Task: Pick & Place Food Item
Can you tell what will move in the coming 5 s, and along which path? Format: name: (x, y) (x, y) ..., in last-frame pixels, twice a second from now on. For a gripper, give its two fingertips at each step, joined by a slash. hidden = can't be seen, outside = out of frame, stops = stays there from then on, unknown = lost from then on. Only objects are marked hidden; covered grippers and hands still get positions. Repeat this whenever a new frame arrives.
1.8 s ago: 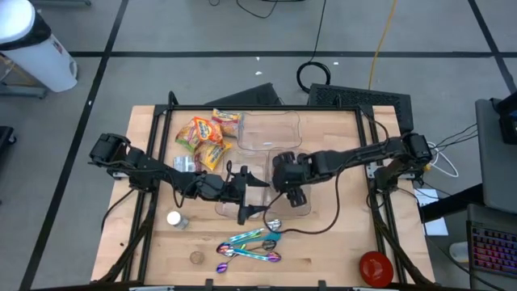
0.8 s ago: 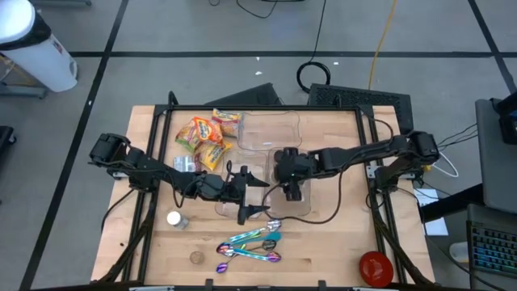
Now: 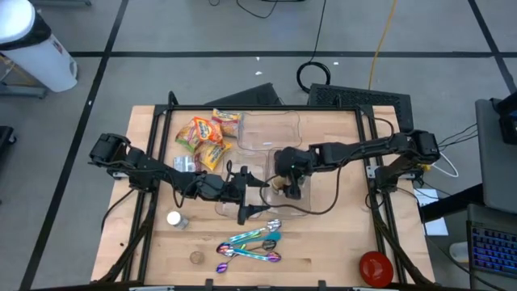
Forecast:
white-capped shaker bottle: (178, 220) (178, 220) (178, 220) (178, 220) hidden hidden hidden (178, 220) (179, 219) (218, 200) (260, 198)
robot's left gripper: (270, 185)/(271, 206) (266, 188)/(265, 210) (214, 208)/(217, 227) (181, 198)/(191, 213) (165, 212)/(181, 224) (163, 211)/(179, 222) (165, 211)/(181, 224) (167, 214)/(177, 223) (170, 212)/(178, 220) (208, 194)/(213, 205) (256, 184)/(259, 197)
robot's right gripper: (278, 189)/(278, 170) (290, 195)/(288, 174) (310, 210)/(306, 187) (309, 205)/(306, 182) stops

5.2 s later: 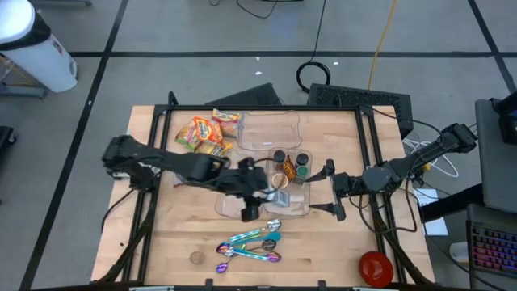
robot's left gripper: (268, 186)/(269, 199) (268, 187)/(270, 199) (270, 191)/(271, 203) (270, 187)/(273, 208) (245, 195)/(249, 220) (206, 238)/(213, 263) (193, 244)/(202, 267) (192, 247)/(199, 270) (192, 246)/(201, 267) (193, 243)/(202, 264) (187, 245)/(197, 265)

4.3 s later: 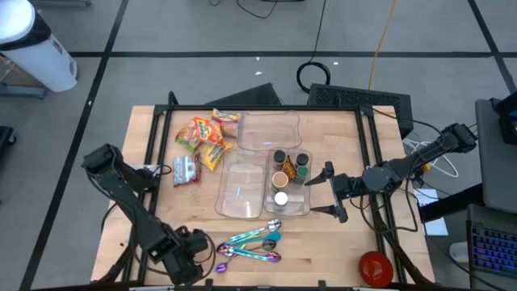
small brown spice jar: (197, 258) hidden hidden hidden hidden (248, 213) (250, 212) (251, 212) (253, 212) (264, 211) (300, 188)
robot's left gripper: (196, 251)/(203, 272) (193, 247)/(202, 267) (189, 245)/(199, 265) (192, 249)/(198, 263) (209, 246)/(212, 256) (244, 210)/(246, 221) (246, 206)/(248, 217) (247, 206)/(248, 218) (247, 206)/(249, 218) (256, 196)/(259, 222) (284, 194)/(284, 217)
robot's right gripper: (310, 209)/(305, 186) (310, 209)/(305, 186) (310, 209)/(305, 186) (310, 209)/(305, 186) (307, 213)/(301, 191) (287, 222)/(282, 199) (259, 224)/(256, 201) (246, 224)/(243, 203) (245, 219)/(244, 208) (262, 217)/(261, 206) (294, 195)/(294, 185)

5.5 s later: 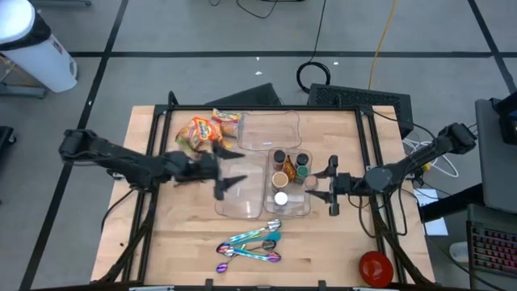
small brown spice jar: (311, 184) (310, 193) (302, 189) (298, 186) (297, 187) (298, 186) (300, 185) (301, 186) (302, 189) stops
robot's left gripper: (245, 155)/(247, 175) (242, 138)/(248, 152) (273, 159)/(274, 172) (285, 168)/(288, 188) (302, 177)/(304, 195) (302, 179)/(304, 193) (302, 178)/(304, 195) (303, 182)/(304, 200) (303, 186)/(304, 205) (307, 186)/(308, 204) (307, 187)/(308, 205)
robot's right gripper: (305, 189)/(305, 178) (308, 208)/(302, 197) (295, 196)/(293, 185) (294, 193)/(293, 182) (291, 191)/(291, 180) (292, 194)/(291, 182) (293, 191)/(293, 179) (294, 192)/(294, 180) (296, 196)/(295, 184) stops

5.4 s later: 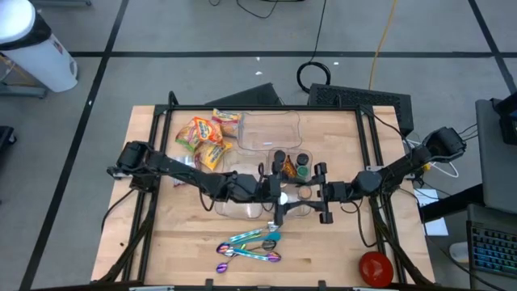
robot's left gripper: (304, 189)/(304, 207) (303, 188)/(304, 205) (303, 191)/(304, 204) (298, 190)/(299, 203) (296, 194)/(296, 207) (295, 186)/(297, 198) (294, 187)/(295, 199) (295, 187)/(296, 199) (293, 181)/(295, 205) (288, 184)/(289, 202) (288, 182)/(289, 200)
robot's right gripper: (297, 198)/(296, 186) (297, 198)/(296, 185) (297, 198)/(296, 186) (295, 201)/(294, 184) (301, 190)/(301, 175) (295, 198)/(295, 177) (291, 203)/(290, 186) (294, 198)/(293, 188) (297, 197)/(296, 187) stops

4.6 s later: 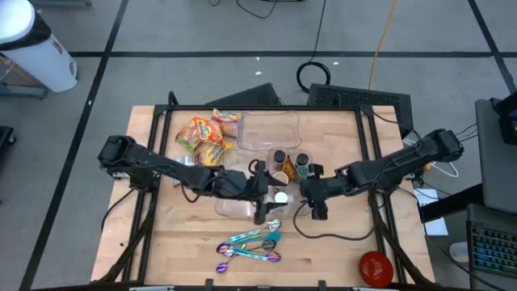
robot's left gripper: (288, 184)/(288, 201) (288, 182)/(289, 199) (289, 181)/(290, 199) (288, 181)/(289, 199) (261, 176)/(261, 195) (227, 149)/(230, 164) (229, 155)/(233, 169) (219, 183)/(220, 196) (213, 191)/(216, 203) (220, 188)/(223, 201) (220, 188)/(224, 200)
robot's right gripper: (301, 200)/(300, 191) (298, 197)/(298, 188) (296, 200)/(296, 192) (296, 203)/(295, 185) (307, 203)/(304, 182) (324, 188)/(320, 165) (320, 179)/(320, 158) (315, 193)/(318, 173) (314, 200)/(316, 181) (309, 192)/(310, 173) (309, 191)/(310, 171)

